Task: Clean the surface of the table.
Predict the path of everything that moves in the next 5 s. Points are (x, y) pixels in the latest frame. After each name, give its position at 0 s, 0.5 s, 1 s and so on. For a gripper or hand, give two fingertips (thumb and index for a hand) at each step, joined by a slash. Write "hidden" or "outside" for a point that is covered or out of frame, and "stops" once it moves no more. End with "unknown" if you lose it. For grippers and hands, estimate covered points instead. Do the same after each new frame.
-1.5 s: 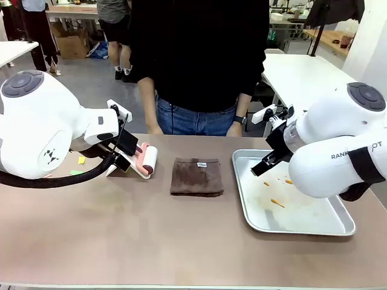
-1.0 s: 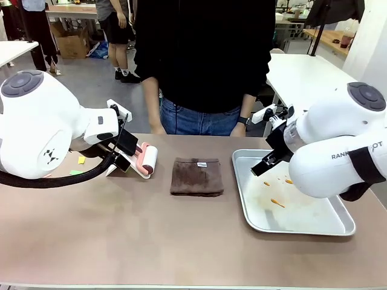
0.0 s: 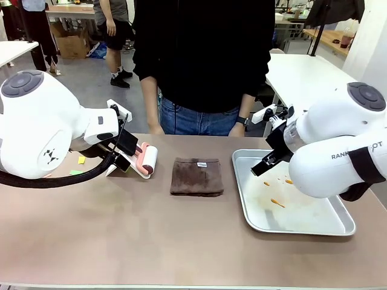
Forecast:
robot's left gripper: (126, 170)/(105, 157) (125, 165)/(105, 150) (68, 150)/(55, 143) outside outside outside (10, 121)/(9, 137) (74, 109)/(57, 115) (99, 118)/(76, 121) (105, 115)/(87, 126) (110, 119)/(96, 133)
robot's right gripper: (273, 158)/(253, 171) (284, 156)/(262, 166) (328, 155)/(309, 149) outside outside outside outside (319, 143)/(303, 131) (252, 150)/(227, 149) (233, 147)/(208, 146) (230, 159)/(206, 159)

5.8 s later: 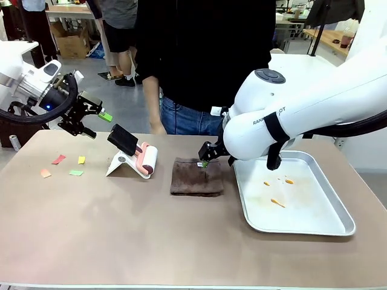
pink lint roller with black handle: (135, 151) (135, 151) (135, 151) (135, 151) (135, 151) (135, 151) (136, 151) (136, 150) (136, 147) (137, 144) (112, 141)
brown cloth: (197, 177) (197, 177) (197, 177) (197, 177) (197, 177) (197, 177) (198, 177) (200, 176) (198, 174) (197, 172) (222, 167)
robot's left gripper: (111, 122)/(97, 136) (116, 125)/(103, 140) (118, 126)/(105, 141) (126, 123)/(114, 140) (125, 124)/(112, 140) (126, 125)/(113, 141) (125, 131)/(116, 142) (127, 135)/(123, 138) (126, 136)/(123, 139) (126, 131)/(123, 135) (108, 125)/(107, 130)
robot's right gripper: (228, 164)/(204, 164) (230, 169)/(205, 168) (224, 173)/(199, 172) (224, 175)/(199, 174) (223, 176)/(198, 175) (225, 177)/(200, 175) (216, 179)/(208, 178) (213, 177)/(207, 177) (211, 177)/(208, 177) (210, 173)/(207, 173) (189, 157)/(187, 155)

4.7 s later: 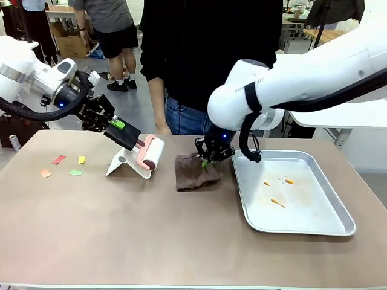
pink lint roller with black handle: (137, 143) (96, 139) (55, 135) (13, 135) (2, 137) stops
brown cloth: (197, 172) (238, 163) (280, 155) (327, 149) (347, 159) (346, 159) (346, 159) (346, 159) (346, 159) (346, 159) (327, 162)
hand on the right: outside outside outside (234, 140)/(239, 147) (232, 139)/(237, 146) (231, 135)/(237, 142) (234, 120)/(237, 127) (236, 105)/(238, 112) (245, 118)/(265, 137) stops
robot's left gripper: (124, 128)/(121, 132) (86, 121)/(86, 127) (8, 109)/(11, 118) outside outside outside stops
robot's right gripper: (205, 166)/(203, 165) (187, 149)/(186, 147) (257, 155)/(257, 152) (342, 142)/(344, 139) (358, 151)/(360, 148) (357, 152)/(359, 149) (357, 152)/(359, 149) (357, 152)/(359, 149) (357, 152)/(359, 149) (357, 152)/(359, 149) (346, 153)/(347, 150)

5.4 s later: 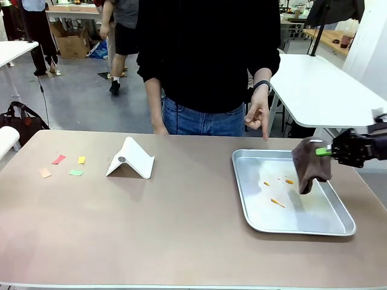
brown cloth: (311, 164) (318, 168) (325, 173) (308, 181) (294, 186) (275, 187) (276, 187) (283, 187) (292, 188) (304, 189) (308, 186)
hand on the left: (169, 140)/(163, 147) (167, 140)/(161, 147) (164, 140)/(159, 147) (158, 140)/(154, 147) (154, 140)/(149, 147) (153, 143)/(148, 150) (161, 142)/(156, 149) (172, 140)/(167, 147) (178, 138)/(173, 146) stops
hand on the right: (246, 120)/(266, 140) (241, 120)/(260, 140) (236, 120)/(254, 140) (227, 113)/(227, 124) (227, 136)/(232, 142) (228, 139)/(233, 146) (232, 140)/(238, 147) (238, 140)/(243, 147) stops
robot's right gripper: (317, 155)/(317, 153) (313, 164)/(310, 162) (328, 163)/(325, 162) (305, 174)/(302, 173) (282, 182)/(279, 182) (261, 183)/(258, 183) (256, 185)/(254, 185) (268, 185)/(265, 186) (288, 188)/(285, 188) (303, 189)/(300, 189) (293, 189)/(290, 188)

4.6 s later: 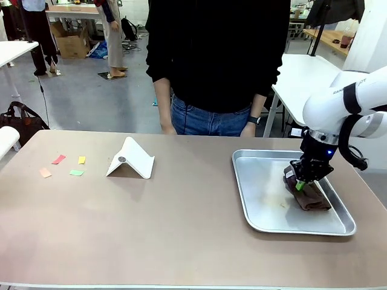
brown cloth: (307, 189) (309, 185) (317, 180) (347, 169) (358, 163) (346, 168) (333, 173) (320, 181) (304, 193) (292, 195) (282, 195)
hand on the left: (177, 138)/(172, 146) (176, 139)/(170, 146) (175, 140)/(169, 147) (174, 139)/(169, 147) (174, 139)/(168, 146) (175, 138)/(169, 145) (176, 137)/(170, 144) (176, 137)/(170, 144) (173, 135)/(167, 143) stops
hand on the right: (239, 140)/(244, 147) (237, 140)/(243, 147) (236, 140)/(241, 148) (234, 141)/(240, 148) (234, 140)/(240, 148) (235, 138)/(241, 146) (236, 136)/(242, 144) (237, 135)/(242, 143) (235, 137)/(241, 145) (233, 138)/(239, 145) (232, 139)/(238, 146)
robot's right gripper: (302, 189)/(299, 189) (292, 188)/(290, 187) (311, 175)/(309, 174) (356, 159)/(355, 157) (372, 151)/(373, 148) (369, 149)/(370, 146) (352, 158)/(351, 156) (324, 173)/(322, 171) (302, 191)/(299, 190) (286, 198)/(284, 197) (265, 194)/(263, 193)

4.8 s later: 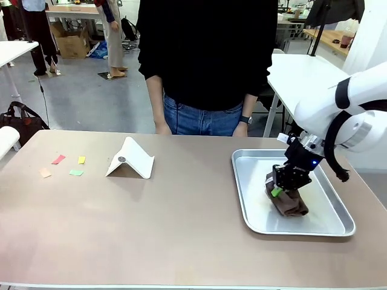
brown cloth: (286, 195) (277, 194) (268, 192) (281, 191) (302, 191) (311, 169) (338, 151) (363, 154) (368, 159) stops
robot's right gripper: (276, 196)/(273, 195) (254, 193)/(251, 192) (252, 193)/(249, 192) (273, 190)/(271, 189) (305, 190)/(302, 188) (305, 160)/(304, 158) (346, 137)/(349, 134) (386, 146)/outside (381, 151)/(383, 148) stops

